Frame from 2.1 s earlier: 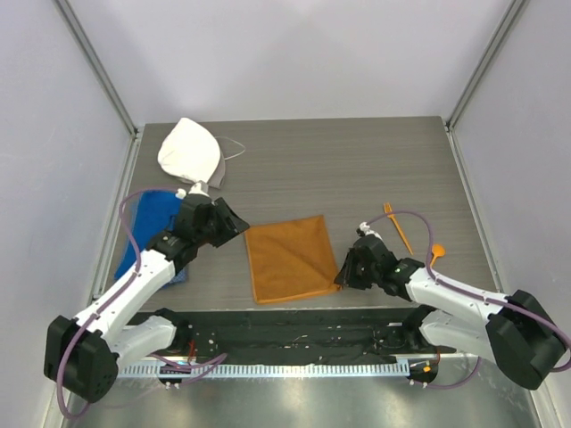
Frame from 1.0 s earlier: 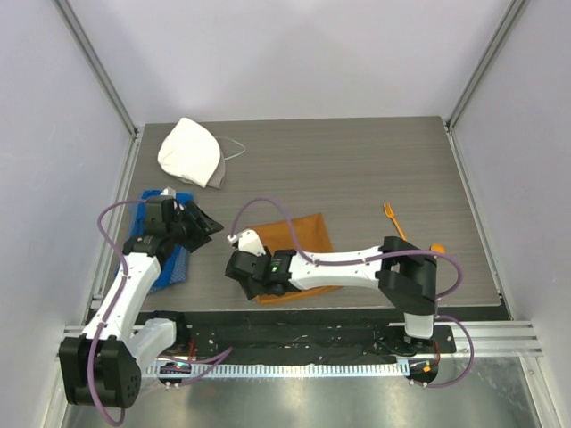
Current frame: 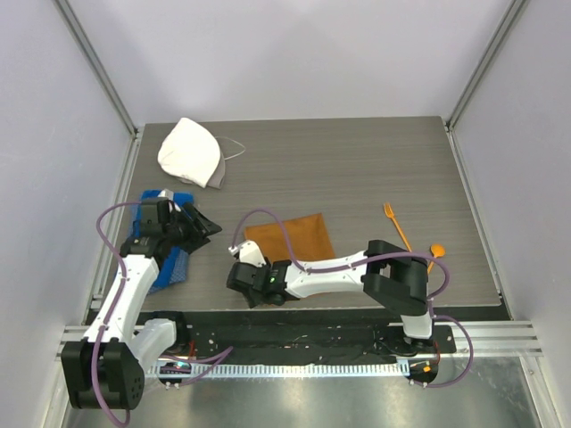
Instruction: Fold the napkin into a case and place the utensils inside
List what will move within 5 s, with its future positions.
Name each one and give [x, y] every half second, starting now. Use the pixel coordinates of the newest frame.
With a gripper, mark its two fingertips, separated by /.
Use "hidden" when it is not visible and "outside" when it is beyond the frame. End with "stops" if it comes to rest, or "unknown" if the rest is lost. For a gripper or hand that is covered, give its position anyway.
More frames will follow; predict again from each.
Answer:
orange cloth napkin: [291, 258] [289, 260] [292, 258] [295, 256] [294, 256] [292, 257] [284, 260] [279, 265] [290, 267] [286, 268] [284, 269]
robot's left gripper: [209, 239]/[219, 228] [211, 240]/[221, 229] [225, 253]/[236, 239] [241, 253]/[253, 239] [245, 250]/[255, 237] [250, 242]/[255, 235] [228, 239]/[228, 239] [230, 241]/[230, 241] [242, 235]/[243, 235] [223, 229]/[239, 223] [257, 226]/[260, 225]
robot's right gripper: [253, 296]/[268, 287] [261, 290]/[262, 290] [271, 291]/[271, 291] [275, 281]/[275, 281] [274, 276]/[274, 276] [273, 277]/[273, 277] [262, 291]/[262, 291] [268, 294]/[269, 294] [274, 294]/[274, 294] [270, 299]/[270, 299] [275, 302]/[275, 302]

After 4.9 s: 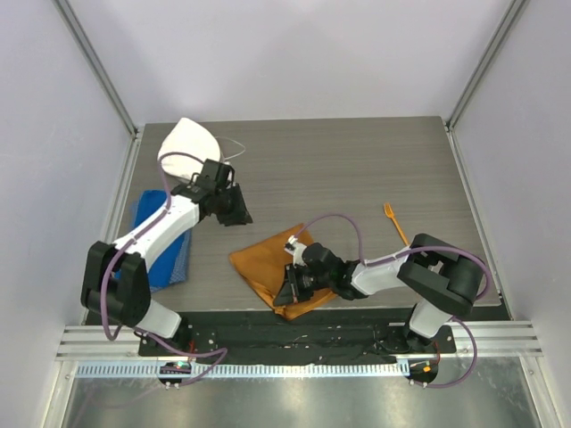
orange cloth napkin: [284, 269] [284, 269] [287, 267] [287, 256] [284, 250] [282, 249] [281, 249] [285, 248] [289, 251] [284, 255] [278, 260]
robot's left gripper: [247, 222]/[252, 221] [261, 243]/[262, 242] [261, 242]/[262, 242] [262, 238]/[263, 237] [246, 233]/[261, 227] [217, 244]/[235, 234] [225, 250]/[241, 238] [235, 246]/[249, 233] [242, 243]/[244, 242] [224, 241]/[224, 241] [230, 237]/[230, 237]
robot's right gripper: [275, 303]/[276, 303] [275, 299]/[275, 299] [280, 296]/[281, 296] [286, 293]/[287, 293] [286, 288]/[286, 287] [282, 285]/[282, 285] [282, 276]/[282, 276] [282, 272]/[282, 272] [283, 272]/[284, 272] [266, 299]/[266, 299] [275, 292]/[275, 292]

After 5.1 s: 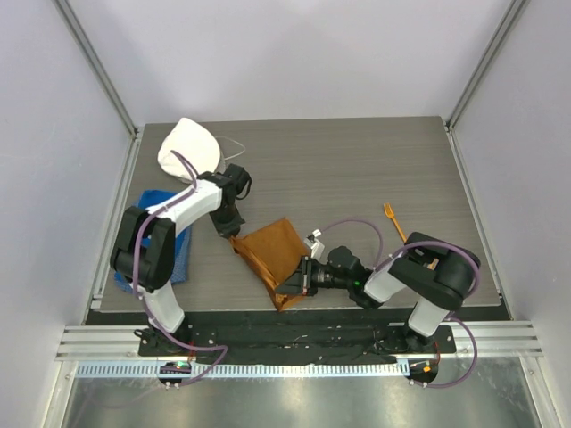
robot's left gripper: [231, 238]/[231, 238] [236, 231]/[236, 231] [229, 226]/[229, 226] [232, 228]/[232, 228] [239, 224]/[239, 224] [242, 225]/[242, 225] [243, 225]/[243, 225] [243, 223]/[243, 223] [243, 223]/[243, 223] [245, 222]/[245, 222] [240, 218]/[252, 211]
robot's right gripper: [276, 291]/[277, 291] [274, 294]/[275, 294] [253, 297]/[253, 297] [268, 293]/[269, 293] [269, 294]/[278, 293] [277, 271]/[295, 263] [262, 256]/[280, 245] [255, 270]/[265, 258] [261, 285]/[266, 280] [281, 275]/[281, 275] [287, 272]/[287, 271]

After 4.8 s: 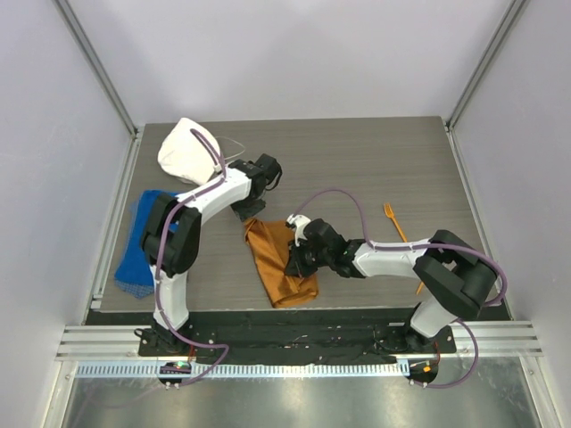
robot's left gripper: [243, 220]/[251, 214] [240, 221]/[248, 217] [265, 248]/[266, 248] [265, 252]/[266, 252] [268, 253]/[268, 253] [269, 261]/[277, 259] [280, 273]/[288, 274] [247, 238]/[260, 234] [230, 238]/[237, 233] [236, 236]/[243, 232] [237, 236]/[247, 230]
robot's right gripper: [286, 271]/[287, 271] [287, 271]/[287, 271] [284, 270]/[292, 266] [283, 254]/[295, 249] [287, 263]/[294, 261] [289, 270]/[295, 268] [303, 269]/[305, 269] [290, 257]/[302, 254] [258, 234]/[274, 228] [258, 235]/[267, 232] [267, 228]/[267, 228]

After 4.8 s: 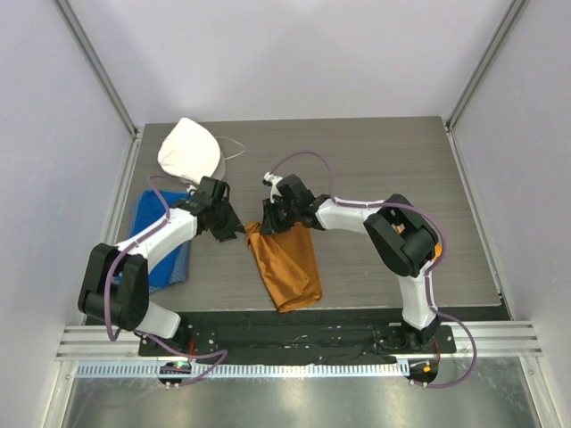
orange cloth napkin: [287, 265] [292, 267] [296, 269] [300, 269] [303, 267] [303, 268] [302, 270] stops
robot's left gripper: [237, 236]/[244, 230] [245, 239]/[256, 233] [261, 236]/[273, 233] [262, 238]/[274, 234] [272, 233]/[281, 230] [279, 231]/[285, 229] [286, 229]/[292, 227] stops
robot's right gripper: [262, 232]/[264, 232] [271, 227]/[271, 227] [284, 232]/[284, 232] [296, 242]/[297, 242] [298, 230]/[299, 230] [303, 238]/[304, 238] [305, 238]/[305, 238] [303, 243]/[314, 245] [303, 258]/[315, 259] [299, 259]/[305, 260] [296, 257]/[306, 259]

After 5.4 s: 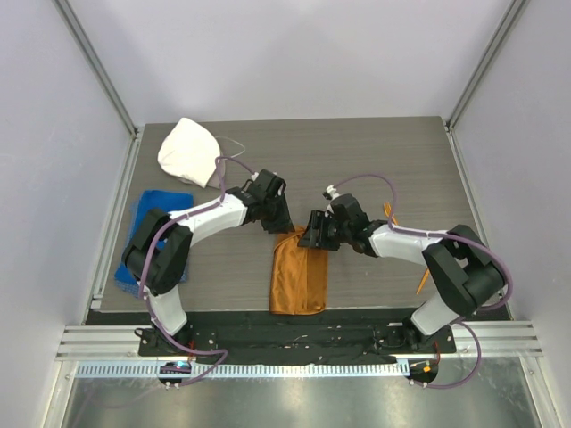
orange cloth napkin: [299, 271] [299, 271] [297, 271] [297, 271] [297, 270] [296, 268] [290, 268] stops
robot's left gripper: [288, 231]/[294, 229] [288, 230]/[294, 228] [288, 229]/[294, 227] [289, 231]/[293, 230] [288, 232]/[292, 231] [286, 229]/[288, 228] [278, 227]/[282, 226] [290, 234]/[291, 234] [301, 277]/[301, 277] [300, 287]/[301, 287] [292, 289]/[293, 289]
robot's right gripper: [299, 244]/[311, 246] [299, 244]/[302, 245] [294, 246]/[294, 246] [293, 245]/[300, 248] [291, 268]/[301, 269] [292, 282]/[302, 282] [290, 289]/[292, 289] [300, 289]/[302, 289] [310, 295]/[310, 295] stops

